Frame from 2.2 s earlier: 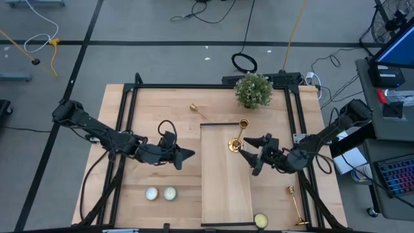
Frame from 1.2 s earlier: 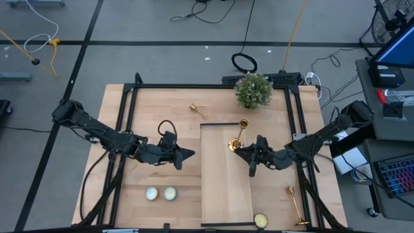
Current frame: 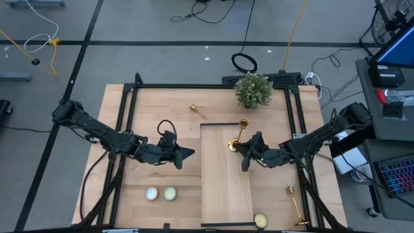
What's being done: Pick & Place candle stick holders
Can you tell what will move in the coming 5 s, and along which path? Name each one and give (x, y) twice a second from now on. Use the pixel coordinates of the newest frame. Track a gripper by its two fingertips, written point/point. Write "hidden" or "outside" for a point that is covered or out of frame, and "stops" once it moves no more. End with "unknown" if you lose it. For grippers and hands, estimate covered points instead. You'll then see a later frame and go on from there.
robot's left gripper: (195, 151)/(195, 151) (195, 151)/(195, 152) (195, 151)/(195, 152) (195, 151)/(195, 152) (198, 141)/(198, 142) (200, 132)/(200, 132) (201, 121)/(201, 122) (190, 114)/(191, 114) (188, 109)/(189, 109) (196, 110)/(196, 110) (194, 114)/(197, 114)
robot's right gripper: (233, 144)/(233, 144) (234, 141)/(234, 141) (235, 139)/(235, 139) (230, 147)/(230, 147) (237, 160)/(237, 160) (257, 148)/(256, 148) (258, 133)/(257, 128) (268, 111)/(272, 107) (276, 104)/(282, 100) (280, 101)/(285, 99) (282, 97)/(288, 95)

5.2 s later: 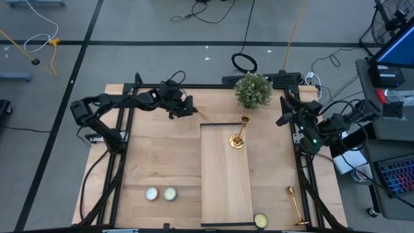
robot's left gripper: (193, 114)/(197, 111) (198, 115)/(202, 110) (208, 109)/(212, 106) (199, 95)/(202, 99) (197, 96)/(197, 101) (196, 106)/(195, 111) (196, 107)/(197, 112) (199, 103)/(202, 106) (200, 105)/(204, 105) (199, 108)/(203, 109) (175, 126)/(179, 129)
robot's right gripper: (282, 96)/(288, 94) (277, 99)/(284, 95) (277, 99)/(284, 95) (277, 99)/(284, 95) (278, 98)/(285, 95) (278, 98)/(285, 95) (278, 98)/(285, 95) (278, 98)/(285, 95) (278, 98)/(285, 95) (278, 98)/(285, 95) (276, 103)/(282, 100)

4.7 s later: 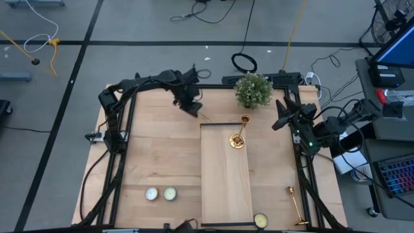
robot's left gripper: (192, 116)/(195, 118) (176, 129)/(179, 132) (170, 149)/(173, 155) (165, 169)/(167, 176) (166, 179)/(170, 184) (167, 184)/(169, 191) (161, 190)/(169, 200) (166, 183)/(176, 194) (163, 186)/(174, 196) stops
robot's right gripper: (278, 99)/(284, 97) (275, 105)/(281, 102) (272, 112)/(277, 108) (268, 119)/(273, 115) (267, 128)/(271, 123) (266, 137)/(269, 132) (266, 140)/(268, 134) stops

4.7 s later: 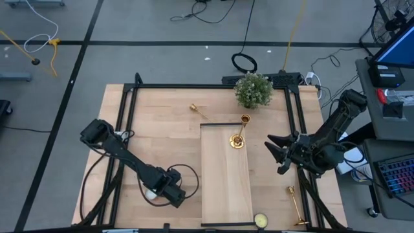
pale green jar candle: hidden hidden hidden (170, 194) hidden hidden (186, 181) (189, 179) (191, 182) (194, 182) (204, 182)
robot's left gripper: (163, 189)/(175, 198) (166, 188)/(177, 197) (165, 190)/(175, 198) (165, 190)/(175, 198) (170, 191)/(180, 198) (174, 176)/(185, 180) (182, 180)/(193, 181) (187, 179)/(197, 180) (189, 184)/(198, 185) (194, 180)/(202, 182) (198, 182)/(205, 184)
robot's right gripper: (266, 142)/(268, 136) (266, 143)/(268, 137) (266, 142)/(268, 136) (266, 142)/(268, 136) (266, 142)/(268, 136) (266, 143)/(268, 137) (266, 148)/(268, 140) (268, 158)/(271, 146) (247, 184)/(249, 167) (222, 204)/(222, 190) (218, 195)/(219, 181)

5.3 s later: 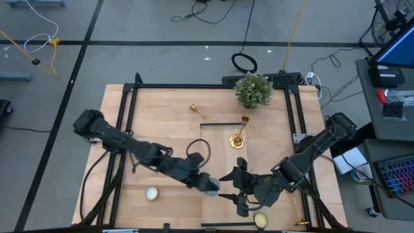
pale green jar candle: (212, 187) (216, 186) (219, 183) (220, 182) (220, 182) (218, 184) (217, 184) (217, 185) (218, 185) (218, 185) (223, 191)
robot's left gripper: (210, 186)/(218, 189) (215, 183)/(224, 187) (218, 179)/(226, 183) (218, 179)/(227, 183) (217, 179)/(226, 183) (217, 180)/(225, 184) (214, 181)/(223, 185) (215, 181)/(224, 185) (216, 180)/(225, 185) (214, 181)/(224, 188) (200, 169)/(206, 178)
robot's right gripper: (219, 195)/(219, 181) (221, 195)/(221, 181) (220, 196)/(222, 176) (220, 194)/(222, 175) (218, 192)/(222, 173) (214, 194)/(217, 176) (213, 194)/(216, 176) (213, 193)/(217, 176) (214, 192)/(217, 177) (214, 192)/(217, 177) (217, 206)/(218, 190)

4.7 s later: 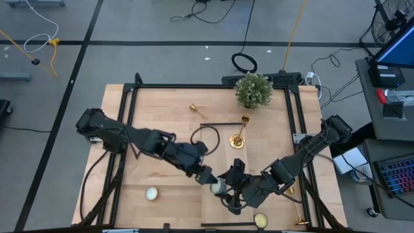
pale green jar candle: (218, 186) (226, 195) (234, 201) (243, 202) (249, 207) (250, 207) (249, 202) (246, 201) stops
robot's left gripper: (209, 175)/(218, 182) (195, 171)/(200, 182) (195, 178)/(201, 190) (195, 180)/(201, 192) (194, 173)/(201, 186) (191, 162)/(202, 172) (198, 168)/(209, 178) stops
robot's right gripper: (215, 193)/(218, 179) (220, 214)/(219, 197) (233, 206)/(237, 190) (242, 212)/(242, 197) (251, 214)/(247, 198) (255, 219)/(250, 202) (252, 207)/(248, 191) (245, 211)/(241, 195) (244, 212)/(240, 196) (245, 213)/(240, 195) (246, 210)/(243, 191)

